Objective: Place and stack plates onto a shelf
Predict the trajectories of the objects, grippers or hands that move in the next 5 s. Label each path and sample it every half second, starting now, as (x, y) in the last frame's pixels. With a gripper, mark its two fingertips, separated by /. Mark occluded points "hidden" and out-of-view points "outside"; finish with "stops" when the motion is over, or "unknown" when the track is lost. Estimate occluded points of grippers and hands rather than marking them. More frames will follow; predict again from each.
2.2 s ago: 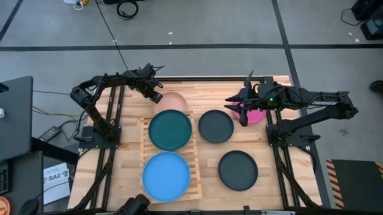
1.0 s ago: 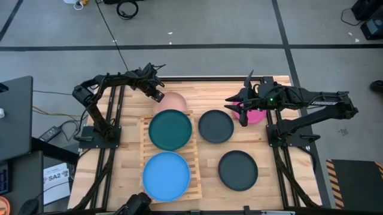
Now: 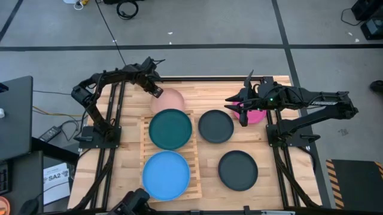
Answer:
light pink plate: (168, 105) (162, 103) (156, 91) (154, 75) (162, 87) (168, 108) (170, 127) stops
robot's left gripper: (156, 93)/(156, 93) (152, 92)/(152, 92) (143, 80)/(143, 80) (136, 64)/(136, 64) (146, 70)/(146, 70) (157, 94)/(157, 94) (159, 108)/(159, 108) (158, 112)/(158, 112) stops

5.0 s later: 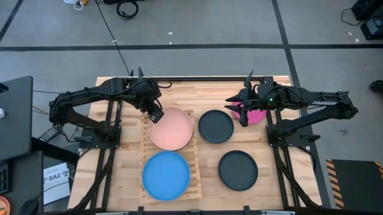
robot's left gripper: (158, 112)/(159, 113) (157, 111)/(160, 114) (158, 108)/(162, 112) (156, 103)/(159, 107) (146, 114)/(148, 119) (157, 131)/(158, 137) stops
robot's right gripper: (225, 106)/(225, 101) (225, 113)/(225, 108) (227, 136)/(226, 131) (229, 148)/(229, 143) (232, 155)/(232, 150) (237, 151)/(237, 146) (237, 153)/(237, 148) (237, 152)/(237, 148) (237, 153)/(237, 150) stops

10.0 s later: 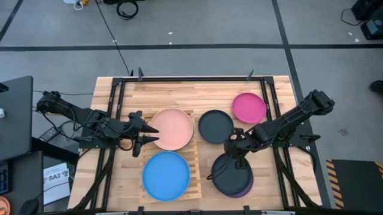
dark gray plate: (232, 174) (225, 175) (210, 174) (194, 173) (181, 174) (173, 176) (173, 175) (171, 173) (168, 171) (169, 172) (169, 176)
robot's left gripper: (159, 132)/(159, 138) (159, 132)/(159, 138) (159, 132)/(159, 138) (159, 132)/(159, 138) (159, 132)/(159, 138) (159, 132)/(159, 138) (157, 130)/(157, 137) (149, 123)/(149, 129) stops
robot's right gripper: (231, 153)/(231, 153) (224, 153)/(224, 153) (212, 148)/(212, 148) (199, 139)/(199, 139) (183, 150)/(183, 150) (178, 151)/(178, 151) (177, 150)/(177, 150) (177, 149)/(177, 149) stops

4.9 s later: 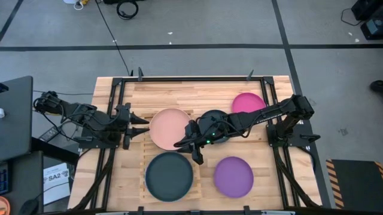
robot's right gripper: (178, 151)/(178, 146) (178, 152)/(177, 145) (180, 153)/(179, 147) (199, 132)/(198, 125) (230, 110)/(232, 103) (239, 104)/(242, 99) (241, 114)/(244, 109) (239, 119)/(242, 114) stops

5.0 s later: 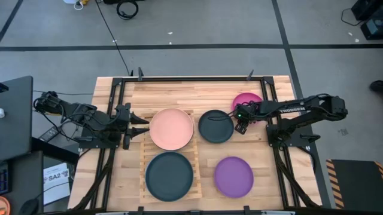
magenta plate: (249, 108) (249, 107) (248, 104) (240, 99) (224, 86) (207, 79) (194, 90) (182, 105) (169, 120) (170, 124) (171, 127)
robot's left gripper: (149, 123)/(149, 129) (149, 123)/(149, 129) (149, 123)/(149, 129) (149, 123)/(149, 129) (149, 123)/(149, 129) (149, 123)/(149, 129) (149, 123)/(149, 129) (149, 123)/(149, 129) (149, 124)/(149, 129) (149, 130)/(148, 136) (147, 137)/(145, 143)
robot's right gripper: (239, 121)/(242, 117) (241, 121)/(243, 118) (242, 118)/(242, 117) (234, 112)/(234, 112) (221, 99)/(221, 98) (207, 95)/(207, 95) (190, 111)/(190, 110) (178, 134)/(178, 134) (179, 140)/(179, 140) (183, 142)/(182, 142) (183, 145)/(183, 144)

